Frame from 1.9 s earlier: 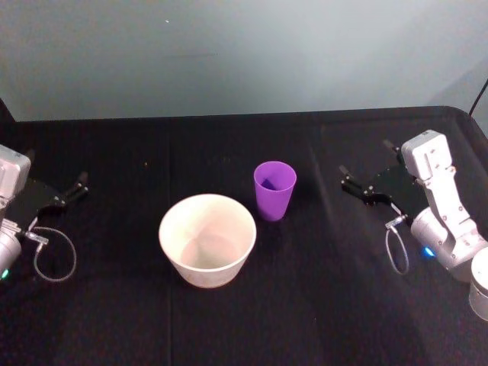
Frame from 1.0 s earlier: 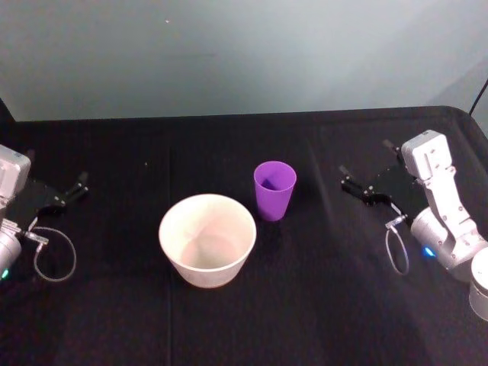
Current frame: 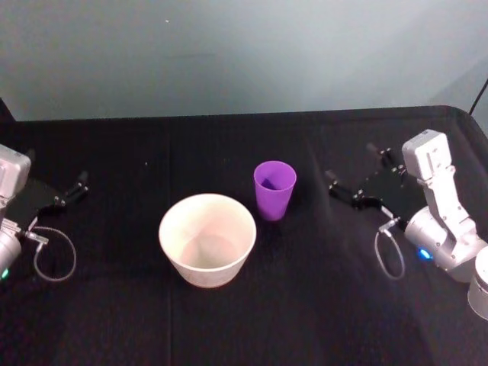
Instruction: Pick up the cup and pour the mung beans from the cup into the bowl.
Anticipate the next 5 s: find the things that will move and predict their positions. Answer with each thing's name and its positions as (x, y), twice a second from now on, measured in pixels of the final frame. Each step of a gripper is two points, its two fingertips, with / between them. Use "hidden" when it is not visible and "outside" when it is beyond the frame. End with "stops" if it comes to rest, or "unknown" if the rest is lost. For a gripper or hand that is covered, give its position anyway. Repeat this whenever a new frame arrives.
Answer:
purple cup: (274, 190) (274, 190) (274, 190) (274, 190) (274, 190) (274, 190) (274, 189) (281, 171) (289, 150) (303, 114) (307, 101)
robot's right gripper: (330, 178)/(369, 151) (288, 210)/(318, 180) (273, 209)/(302, 180) (262, 201)/(292, 173) (258, 198)/(288, 170) (258, 196)/(288, 168) (261, 193)/(284, 171) (265, 188)/(288, 167) (274, 155)/(298, 132) (287, 114)/(315, 92) (289, 105)/(317, 82)

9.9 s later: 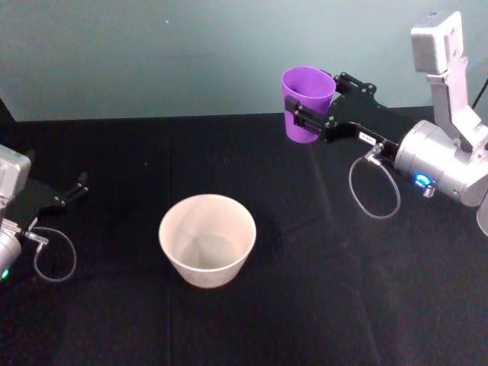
purple cup: (307, 103) (307, 103) (307, 103) (307, 103) (307, 103) (307, 103) (307, 103) (307, 103) (294, 101) (266, 103) (251, 130)
robot's right gripper: (289, 106)/(317, 83) (289, 106)/(317, 83) (289, 106)/(317, 83) (289, 106)/(317, 83) (289, 106)/(317, 83) (289, 106)/(317, 83) (289, 106)/(317, 83) (289, 106)/(317, 83) (284, 105)/(312, 82) (247, 103)/(273, 79) (239, 148)/(255, 110)

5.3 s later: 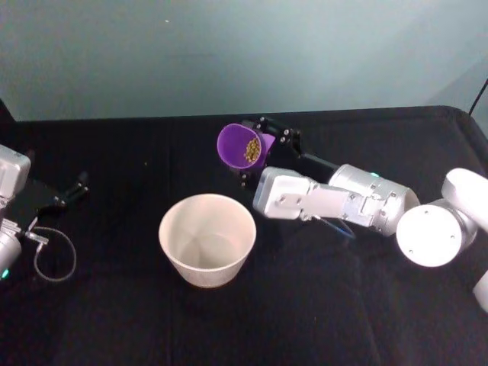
purple cup: (246, 146) (246, 158) (243, 164) (239, 171) (239, 170) (239, 164) (239, 159) (239, 155) (260, 138) (283, 130) (284, 141)
mung beans: (255, 150) (252, 159) (244, 170) (234, 190) (222, 216) (214, 235) (208, 249) stops
robot's right gripper: (238, 166)/(248, 128) (238, 176)/(240, 141) (237, 184)/(233, 153) (235, 192)/(225, 166) (236, 191)/(223, 169) (237, 188)/(222, 169) (236, 179)/(221, 164) (236, 175)/(220, 161) (249, 152)/(253, 118) (272, 143)/(297, 116) (270, 149)/(295, 124)

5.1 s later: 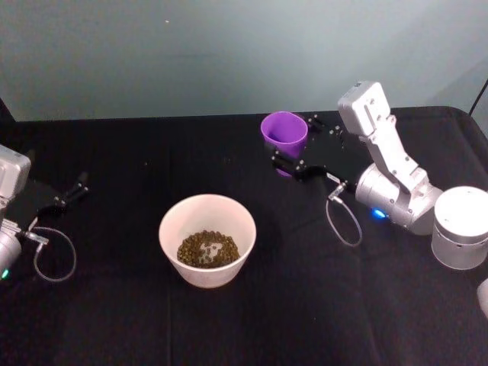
purple cup: (284, 143) (286, 137) (280, 156) (281, 179) (280, 190) (283, 195) stops
robot's right gripper: (270, 149)/(295, 124) (274, 139)/(299, 114) (263, 161)/(287, 138) (270, 184)/(293, 163) (265, 196)/(287, 174) (270, 203)/(291, 180) (271, 205)/(291, 181) (267, 212)/(296, 180) (268, 207)/(297, 174) (277, 186)/(309, 154) (314, 148)/(355, 127)

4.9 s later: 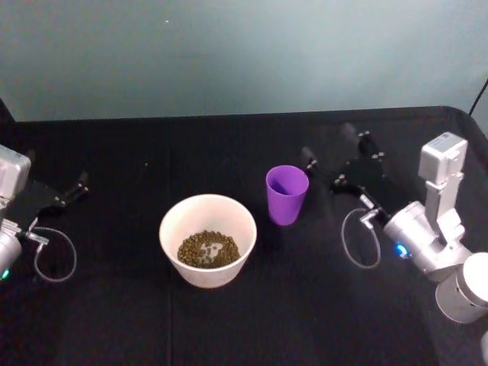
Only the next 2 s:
robot's right gripper: (303, 155)/(343, 132) (335, 143)/(379, 128) stops

